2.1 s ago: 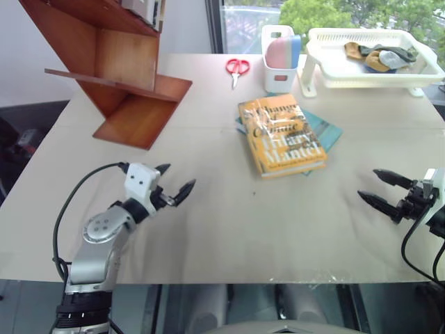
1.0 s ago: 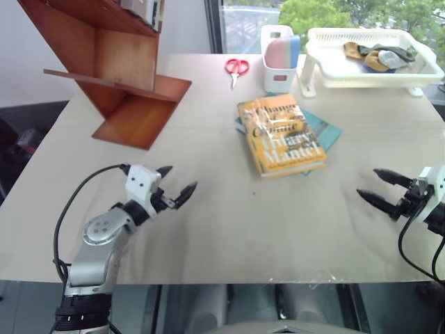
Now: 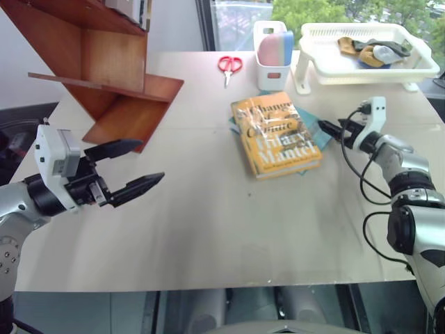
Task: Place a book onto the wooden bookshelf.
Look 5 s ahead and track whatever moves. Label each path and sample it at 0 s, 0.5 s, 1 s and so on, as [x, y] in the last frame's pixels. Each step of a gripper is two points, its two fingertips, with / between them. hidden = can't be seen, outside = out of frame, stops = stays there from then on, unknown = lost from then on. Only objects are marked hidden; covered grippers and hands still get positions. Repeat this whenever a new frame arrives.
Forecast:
orange book: [275, 135] [252, 138] [244, 140] [239, 143] [236, 145] [244, 105] [252, 65] [200, 35] [145, 48] [129, 53] [116, 56]
teal book: [282, 131] [264, 134] [259, 138] stops
left gripper: [143, 142]/[165, 173] [138, 144]/[162, 175] [157, 148]/[175, 165] [185, 152]/[195, 153] [211, 152]/[216, 141] [213, 118]/[220, 117] [215, 85]/[224, 93] [163, 27]/[172, 51] [122, 40]/[124, 60] [104, 45]/[108, 63] [88, 44]/[94, 66]
right gripper: [338, 120]/[318, 122] [312, 132]/[291, 140] [319, 144]/[303, 163] [332, 156]/[322, 186] [341, 168]/[336, 209] [351, 144]/[343, 181] [362, 121]/[350, 152] [355, 113]/[345, 144] [359, 111]/[350, 142] [367, 101]/[361, 134] [371, 93]/[369, 126]

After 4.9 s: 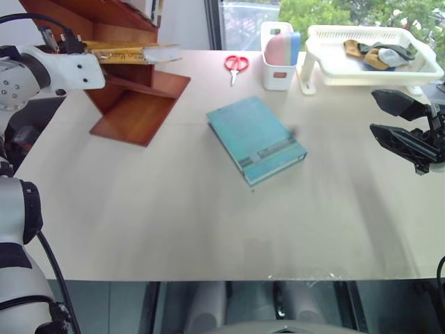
orange book: [118, 53] [109, 70] [106, 74] [105, 66] [97, 67] [90, 68] [90, 68] [94, 67] stops
left gripper: [90, 45]/[97, 63] [78, 43]/[80, 75] [59, 49]/[63, 75] [54, 54]/[59, 78] [43, 55]/[49, 79] [37, 55]/[43, 79] [7, 47]/[23, 83] [118, 52]/[136, 97] [174, 69]/[191, 109] [186, 86]/[205, 120] [197, 103]/[219, 130]
right gripper: [371, 93]/[369, 126] [372, 93]/[370, 126] [373, 91]/[371, 124] [371, 92]/[368, 125] [371, 94]/[367, 126] [370, 94]/[367, 127] [367, 96]/[363, 127] [363, 90]/[360, 123] [360, 97]/[357, 128] [357, 109]/[352, 139] [353, 122]/[347, 150]

